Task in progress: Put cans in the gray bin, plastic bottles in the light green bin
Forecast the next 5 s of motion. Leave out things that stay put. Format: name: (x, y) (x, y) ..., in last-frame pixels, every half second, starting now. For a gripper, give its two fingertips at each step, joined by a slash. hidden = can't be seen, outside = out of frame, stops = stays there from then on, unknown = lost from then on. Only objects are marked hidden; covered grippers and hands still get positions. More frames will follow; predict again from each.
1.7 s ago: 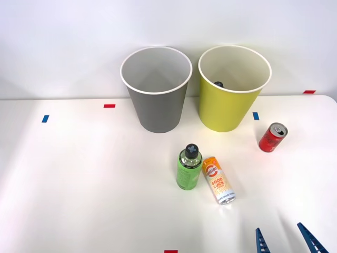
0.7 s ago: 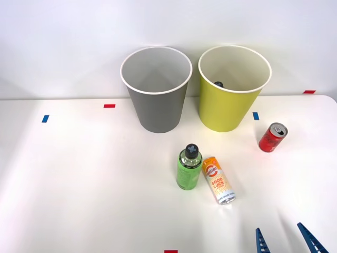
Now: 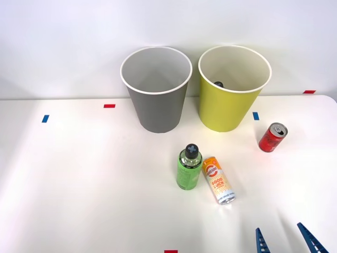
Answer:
robot's right gripper: (260, 231)/(299, 226) (260, 231)/(299, 226) (260, 231)/(299, 226) (260, 231)/(299, 226) (260, 231)/(299, 226) (253, 229)/(291, 224) (257, 197)/(293, 194) (254, 170)/(288, 169) (259, 157)/(291, 157) (258, 141)/(288, 141) (253, 129)/(283, 129)

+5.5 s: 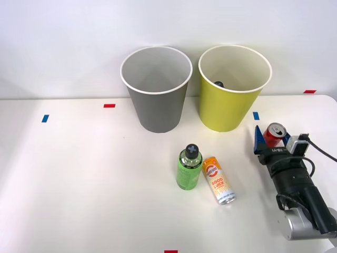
red soda can: (272, 138) (271, 137) (273, 144) (269, 122) (255, 83) (210, 49) (182, 40) (162, 41) (158, 46) hidden hidden
robot's right gripper: (258, 128)/(278, 127) (269, 129)/(270, 129) (269, 135)/(270, 134) (264, 113)/(266, 113) (249, 73)/(250, 72) (201, 31)/(202, 31) (162, 28)/(163, 28) (154, 31)/(155, 31) (150, 37)/(151, 37) (141, 40)/(159, 35) (141, 46)/(172, 33)

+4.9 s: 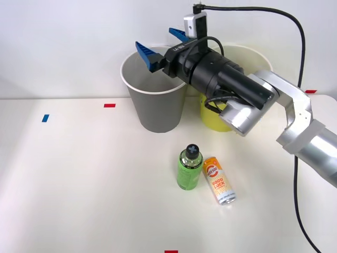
robot's right gripper: (138, 44)/(169, 32) (170, 59)/(202, 41) (215, 85)/(246, 71) (242, 137)/(270, 130) (255, 161)/(283, 162) (260, 171)/(289, 175) (256, 178)/(288, 181) (250, 207)/(286, 205) (260, 226)/(299, 224) (253, 234)/(292, 232) (254, 235)/(293, 233)

